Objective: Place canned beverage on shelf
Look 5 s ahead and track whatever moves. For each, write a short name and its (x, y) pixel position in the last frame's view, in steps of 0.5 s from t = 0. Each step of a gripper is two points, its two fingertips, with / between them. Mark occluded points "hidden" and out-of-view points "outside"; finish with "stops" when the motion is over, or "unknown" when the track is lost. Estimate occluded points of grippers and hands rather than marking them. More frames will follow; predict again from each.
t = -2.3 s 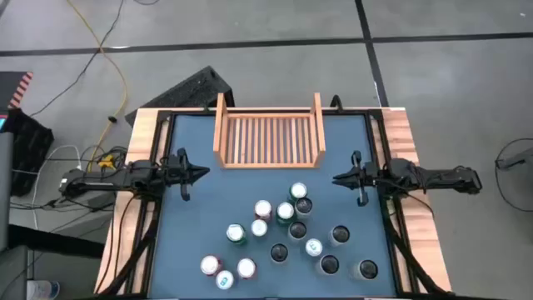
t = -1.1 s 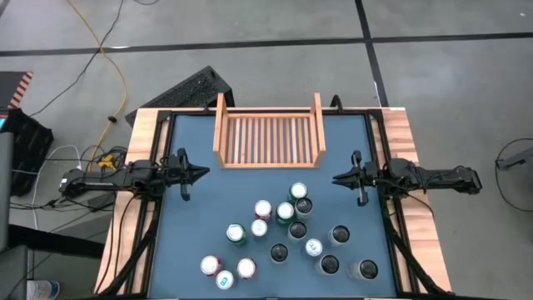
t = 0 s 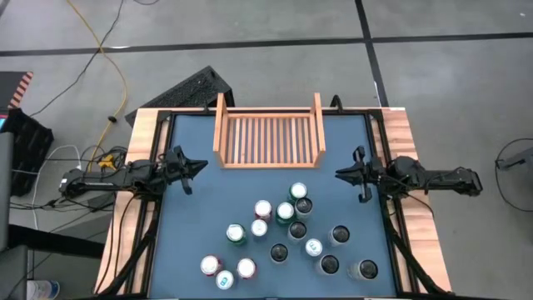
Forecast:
robot's left gripper: (208, 163)/(208, 163) (208, 163)/(208, 163) (207, 158)/(207, 158) (201, 148)/(201, 148) (196, 148)/(196, 150) (199, 144)/(199, 150) (204, 141)/(205, 147) (205, 141)/(206, 147) (205, 141)/(206, 147) (204, 139)/(206, 145) (202, 134)/(204, 139)
robot's right gripper: (336, 171)/(336, 171) (339, 168)/(339, 168) (337, 167)/(337, 167) (336, 166)/(336, 165) (351, 157)/(351, 144) (340, 168)/(340, 156) (355, 196)/(358, 186) (382, 249)/(389, 240) (381, 266)/(387, 256) (332, 200)/(334, 191) (309, 175)/(310, 162)

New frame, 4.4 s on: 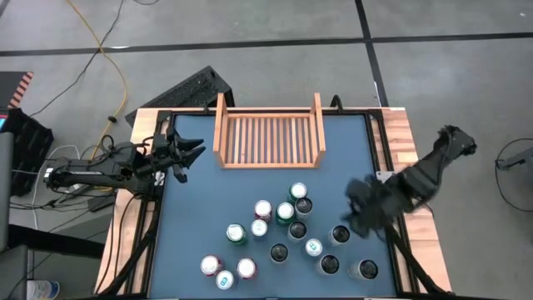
robot's right gripper: (341, 212)/(344, 203) (312, 177)/(313, 166) (300, 179)/(300, 163) (298, 188)/(297, 172) (297, 194)/(296, 178) (298, 196)/(298, 181) (296, 192)/(296, 181) (295, 186)/(295, 184) (299, 185)/(298, 180) (302, 195)/(302, 179) (298, 196)/(298, 180)

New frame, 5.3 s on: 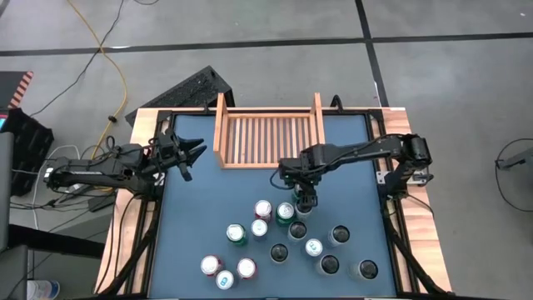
green soda can: (299, 193) (300, 193) (295, 186) (280, 161) (260, 128) (249, 117) (251, 132) (250, 141) (249, 142) (253, 145) (257, 147)
robot's right gripper: (303, 196)/(303, 180) (301, 191)/(301, 183) (297, 184)/(296, 176) (283, 159)/(283, 150) (262, 124)/(263, 115) (252, 112)/(254, 104) (253, 130)/(253, 122) (253, 139)/(253, 131) (252, 141)/(253, 132) (254, 143)/(254, 134) (260, 144)/(261, 136)

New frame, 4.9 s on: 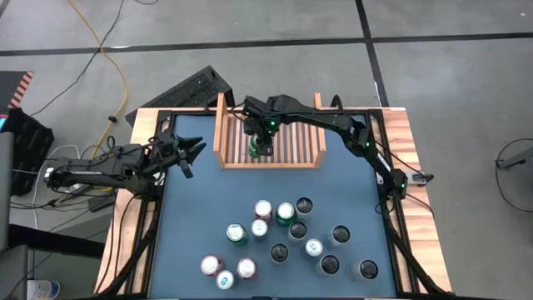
robot's left gripper: (203, 138)/(206, 143) (203, 137)/(206, 142) (202, 136)/(206, 142) (205, 135)/(211, 144) (220, 122)/(227, 134) (250, 121)/(252, 133) (262, 131)/(263, 144) (261, 131)/(262, 144) (267, 132)/(266, 145) (265, 129)/(265, 143) (263, 132)/(262, 145)
robot's right gripper: (258, 145)/(259, 136) (259, 146)/(260, 137) (257, 147)/(259, 135) (262, 140)/(263, 126) (285, 127)/(286, 112) (296, 126)/(297, 110) (298, 127)/(299, 112) (299, 128)/(300, 113) (299, 129)/(301, 113) (300, 130)/(301, 114) (303, 131)/(304, 116)

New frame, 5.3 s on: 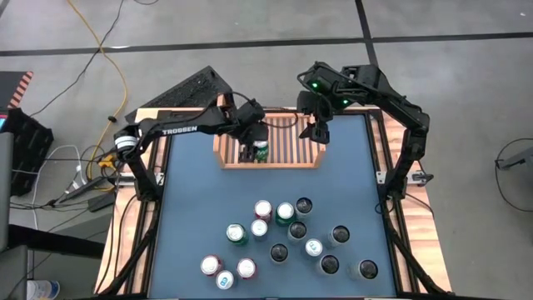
green soda can: (261, 149) (261, 149) (259, 148) (257, 146) (246, 142) (251, 142) stops
robot's left gripper: (261, 135)/(260, 149) (263, 133)/(263, 146) (263, 134)/(263, 147) (255, 135)/(255, 148) (254, 126)/(255, 140) (254, 111)/(257, 125) (252, 114)/(255, 128) (231, 101)/(235, 112) (244, 117)/(248, 132) (248, 123)/(252, 140) (250, 122)/(254, 138)
robot's right gripper: (303, 132)/(304, 116) (302, 133)/(303, 118) (303, 133)/(303, 118) (303, 133)/(303, 118) (303, 133)/(303, 118) (303, 133)/(303, 118) (307, 137)/(306, 121) (342, 146)/(342, 130) (344, 153)/(344, 138) stops

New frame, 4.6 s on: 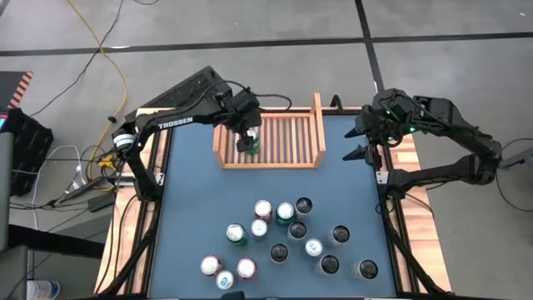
green soda can: (251, 142) (251, 142) (251, 142) (251, 142) (252, 142) (251, 132) (242, 115) (238, 114) (241, 120) stops
robot's left gripper: (249, 122)/(253, 139) (250, 122)/(254, 137) (251, 122)/(255, 138) (249, 128)/(251, 143) (251, 131)/(252, 145) (248, 124)/(252, 137) (229, 99)/(239, 107) (234, 106)/(244, 114) (233, 108)/(242, 118) (241, 107)/(243, 120) (237, 107)/(238, 119)

